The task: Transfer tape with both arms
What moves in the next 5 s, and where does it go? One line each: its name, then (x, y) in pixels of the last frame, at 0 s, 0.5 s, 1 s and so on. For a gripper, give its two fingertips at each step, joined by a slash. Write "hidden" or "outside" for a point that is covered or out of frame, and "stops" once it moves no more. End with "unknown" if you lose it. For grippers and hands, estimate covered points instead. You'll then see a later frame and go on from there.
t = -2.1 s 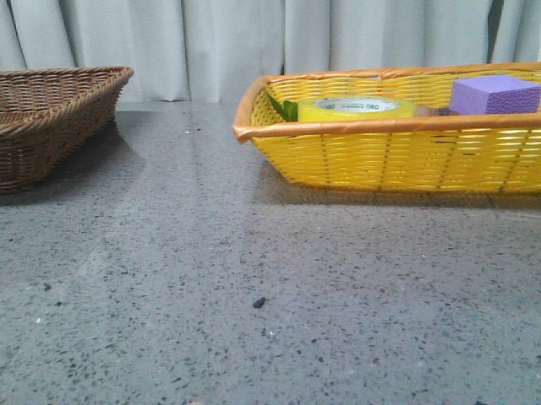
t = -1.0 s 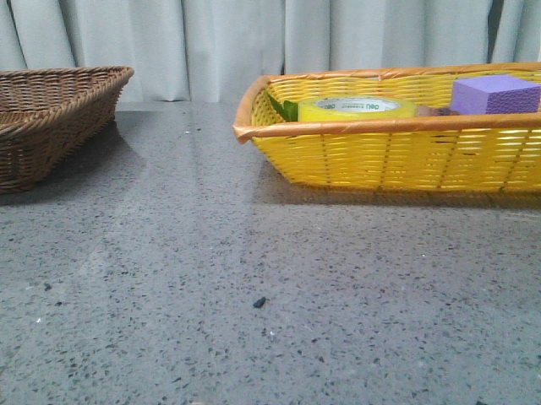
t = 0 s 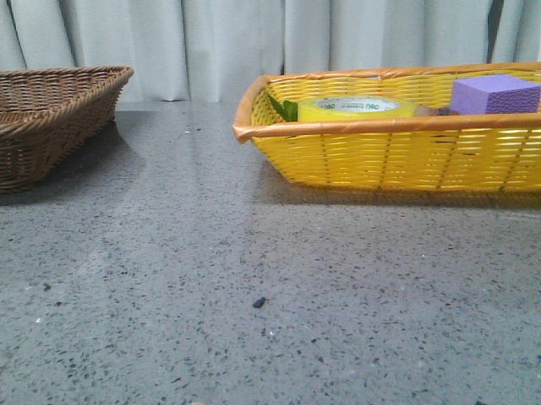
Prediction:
right gripper: outside outside outside outside outside outside outside outside (320, 102)/(375, 97) (317, 125)/(362, 120) (316, 142)/(347, 137)

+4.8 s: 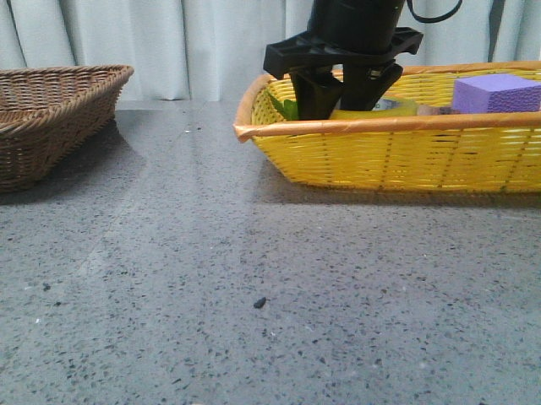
yellow tape roll: (358, 132) (367, 129) (363, 90) (308, 87) (223, 124) (139, 161) (133, 173) (128, 184) stops
right gripper: (314, 142)/(352, 137) (319, 143)/(341, 138) (311, 100)/(328, 95) (250, 98)/(271, 91) (159, 143)/(183, 133) (68, 187)/(96, 175) (63, 108)/(89, 101) (57, 29)/(81, 27) outside outside outside

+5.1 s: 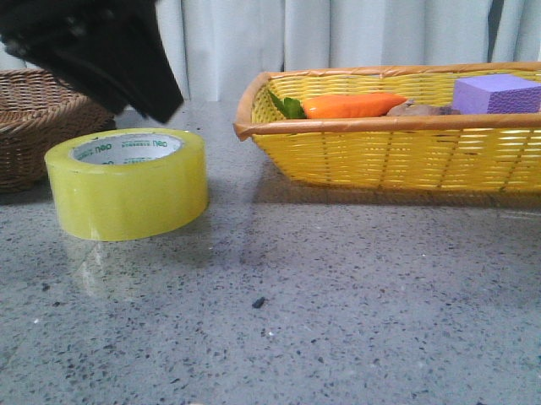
yellow tape roll: (128, 184) (128, 184) (126, 185) (119, 120) (110, 12) hidden (0, 68) (2, 91) (7, 120) stops
left gripper: (167, 121)/(118, 113) (192, 201)/(140, 187) (188, 204)/(152, 191) (178, 136)/(152, 123) (165, 20)/(142, 8) outside outside (3, 83)/(0, 76) (9, 80)/(0, 72) outside outside

